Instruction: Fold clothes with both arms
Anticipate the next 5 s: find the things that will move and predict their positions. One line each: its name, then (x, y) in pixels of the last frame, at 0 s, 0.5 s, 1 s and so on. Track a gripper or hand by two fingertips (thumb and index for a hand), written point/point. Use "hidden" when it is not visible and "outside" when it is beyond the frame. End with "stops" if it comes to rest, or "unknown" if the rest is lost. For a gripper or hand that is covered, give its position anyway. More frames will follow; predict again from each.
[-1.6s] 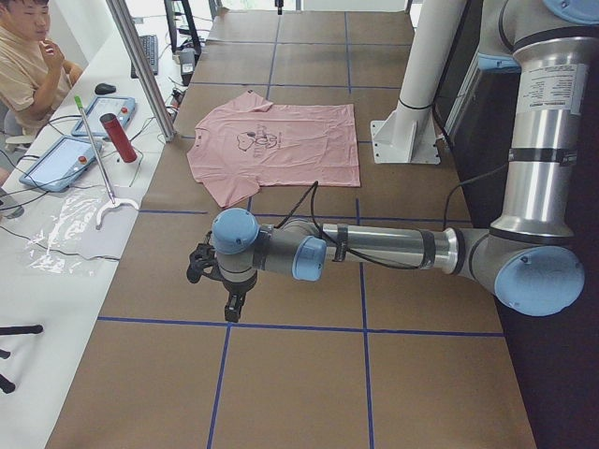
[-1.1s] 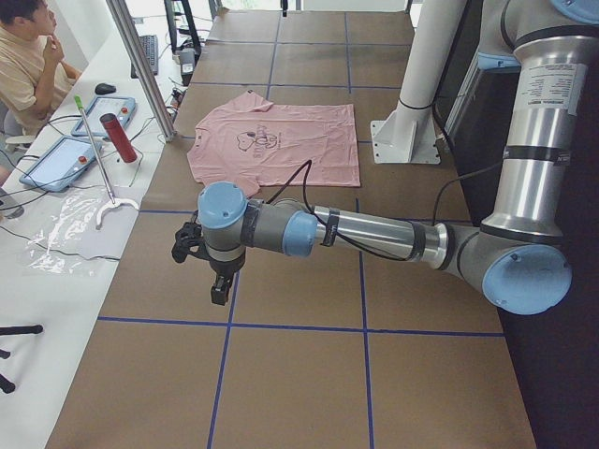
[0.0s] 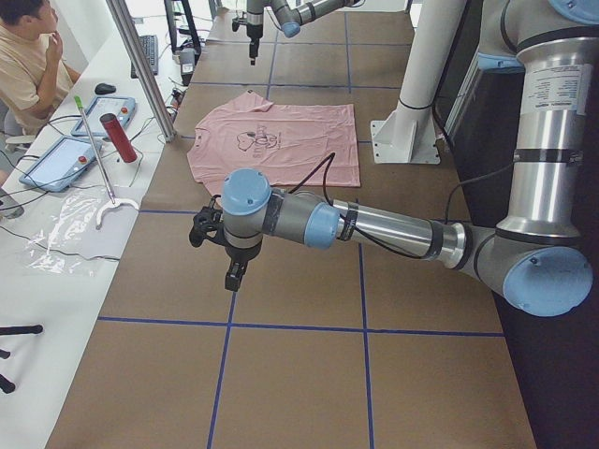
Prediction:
hand on the left: (51, 38)/(54, 32) (51, 38)/(55, 31) (51, 38)/(56, 31) (51, 37)/(56, 31) (50, 37)/(54, 30) (48, 37)/(52, 29) (46, 37)/(51, 29) (45, 37)/(49, 30) (55, 48)/(61, 41) (74, 66)/(80, 60) (92, 84)/(100, 78)
robot's left gripper: (235, 285)/(247, 253) (234, 282)/(247, 251) (234, 281)/(247, 250) (234, 281)/(247, 250) (235, 282)/(248, 250) (236, 279)/(249, 248) (237, 256)/(250, 225) (228, 215)/(235, 189) (222, 206)/(226, 186) (219, 212)/(224, 197) (221, 213)/(224, 202)
robot's right gripper: (254, 69)/(257, 61) (246, 93)/(252, 86) (250, 99)/(255, 93) (251, 97)/(252, 96) (249, 98)/(249, 98) (242, 113)/(242, 112) (236, 115)/(242, 109) (255, 101)/(262, 95) (273, 80)/(279, 76) stops

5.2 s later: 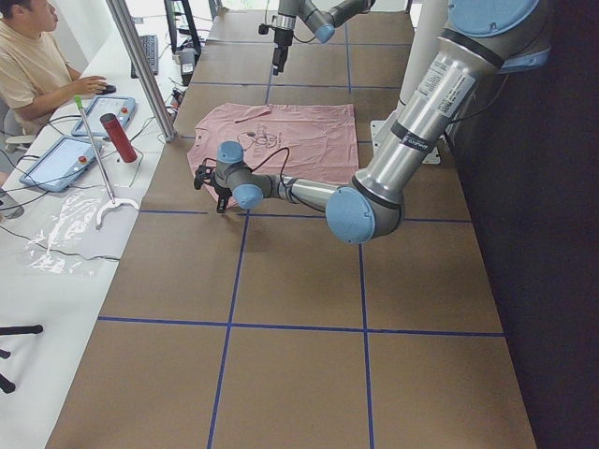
hand on the left: (99, 91)/(108, 85) (99, 92)/(108, 87) (96, 91)/(106, 86) (69, 59)/(75, 52) (47, 33)/(50, 25) stops
robot's left gripper: (222, 213)/(225, 203) (224, 201)/(224, 201) (227, 173)/(227, 172) (227, 163)/(227, 163) (227, 162)/(227, 159) (241, 157)/(243, 141) (245, 158)/(246, 141) (246, 157)/(247, 140) (257, 150)/(258, 132) stops
robot's right gripper: (277, 77)/(282, 74) (276, 77)/(281, 74) (276, 77)/(281, 75) (276, 78)/(281, 75) (277, 79)/(282, 76) (290, 98)/(297, 95) (328, 107)/(334, 102) (340, 105)/(347, 100) (344, 109)/(351, 104) (345, 110)/(352, 104) (349, 111)/(355, 106)

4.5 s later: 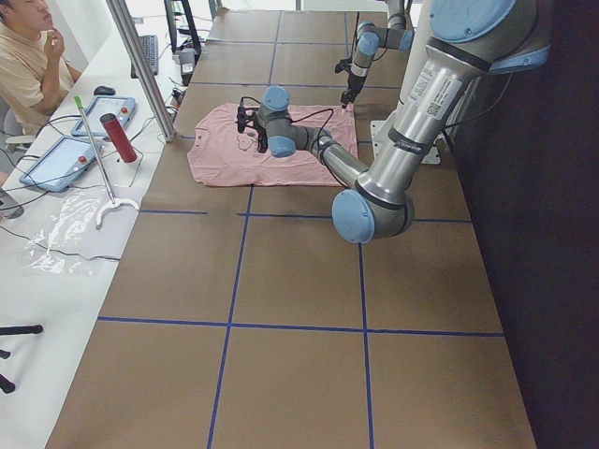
robot's left gripper: (259, 150)/(260, 131) (260, 150)/(260, 132) (260, 150)/(260, 132) (279, 151)/(277, 132) (334, 162)/(327, 145) (358, 182)/(349, 167) (359, 186)/(351, 173) (361, 188)/(353, 176) (360, 187)/(355, 180) (358, 177)/(358, 176) (364, 160)/(364, 160)
robot's right gripper: (345, 110)/(352, 104) (349, 111)/(355, 106) (351, 109)/(353, 108) (352, 106)/(352, 106) (351, 104)/(351, 104) (350, 104)/(350, 104) (350, 104)/(350, 104) (350, 104)/(350, 104) (350, 104)/(351, 104) (350, 103)/(350, 103) (362, 91)/(362, 91)

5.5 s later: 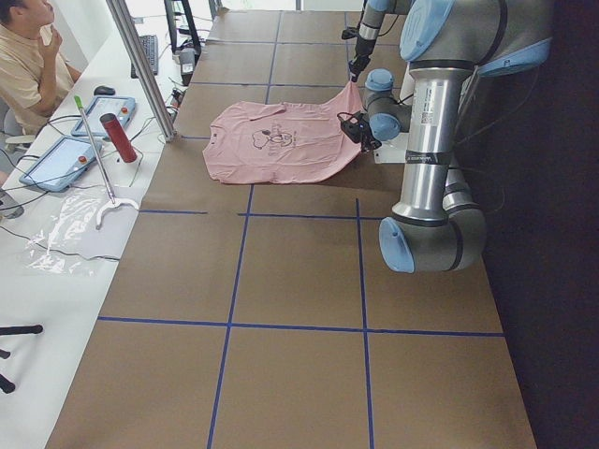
pink T-shirt: (283, 141) (272, 142) (262, 143) (256, 143) stops
robot's left gripper: (359, 150)/(359, 149) (317, 146)/(317, 146) (270, 160)/(270, 160) (242, 169)/(242, 168) (232, 173)/(232, 173) (231, 175)/(231, 175) (229, 173)/(229, 172) (230, 167)/(228, 158) (237, 168)/(233, 154) stops
robot's right gripper: (352, 84)/(352, 84) (317, 89)/(318, 89) (279, 91)/(279, 91) (256, 95)/(256, 95) (246, 98)/(247, 98) (244, 99)/(244, 98) (242, 100)/(245, 98) (252, 99)/(261, 91) (282, 104)/(291, 97) (287, 106)/(297, 99) (291, 106)/(299, 101)

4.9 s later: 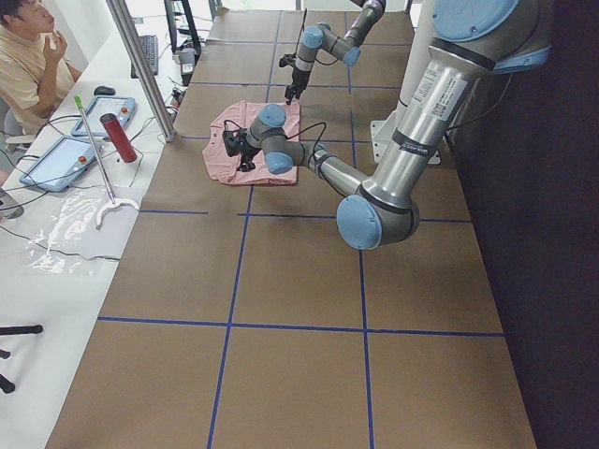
pink T-shirt: (254, 144) (254, 144) (254, 144) (254, 144) (283, 134) (305, 126) (316, 124) (327, 122) stops
hand on the left: (47, 38)/(52, 33) (47, 39)/(53, 33) (48, 39)/(53, 33) (49, 39)/(53, 33) (48, 40)/(53, 34) (50, 47)/(55, 42) (57, 65)/(64, 61) (64, 84)/(72, 80) stops
robot's left gripper: (239, 170)/(235, 156) (239, 170)/(235, 156) (239, 170)/(235, 156) (239, 170)/(235, 156) (239, 164)/(236, 150) (242, 158)/(238, 144) (253, 156)/(247, 141) (297, 157)/(290, 143) (322, 164)/(314, 153) (330, 168)/(321, 157) (335, 168)/(328, 158)
robot's right gripper: (290, 106)/(299, 101) (294, 106)/(301, 101) (296, 106)/(299, 103) (299, 105)/(299, 105) (322, 96)/(322, 96) (372, 87)/(372, 87) (378, 90)/(380, 86) (340, 79)/(350, 74) (319, 78)/(329, 74) stops

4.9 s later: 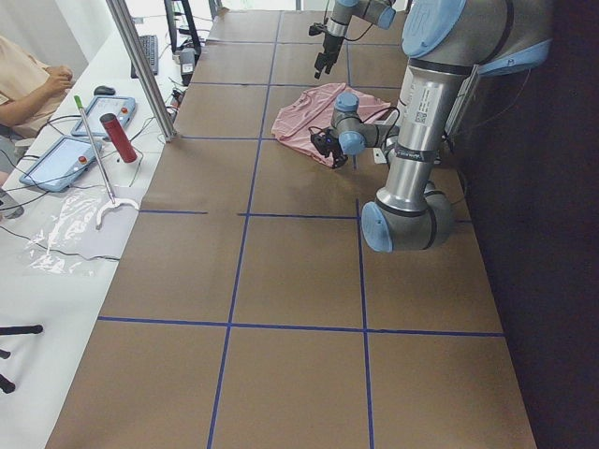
pink T-shirt: (328, 122) (328, 122) (328, 122) (322, 123) (305, 132) (288, 141) (276, 147) stops
robot's left gripper: (334, 168)/(327, 158) (334, 167)/(329, 160) (332, 165)/(330, 164) (315, 162)/(315, 162) (260, 156)/(260, 156) (217, 159)/(217, 159) (228, 157)/(225, 148) (235, 153)/(232, 144) stops
robot's right gripper: (318, 80)/(327, 76) (317, 82)/(327, 77) (317, 83)/(327, 78) (317, 84)/(326, 79) (316, 83)/(326, 79) (316, 87)/(326, 83) (323, 107)/(334, 101) (330, 127)/(341, 120) (330, 132)/(340, 126) stops

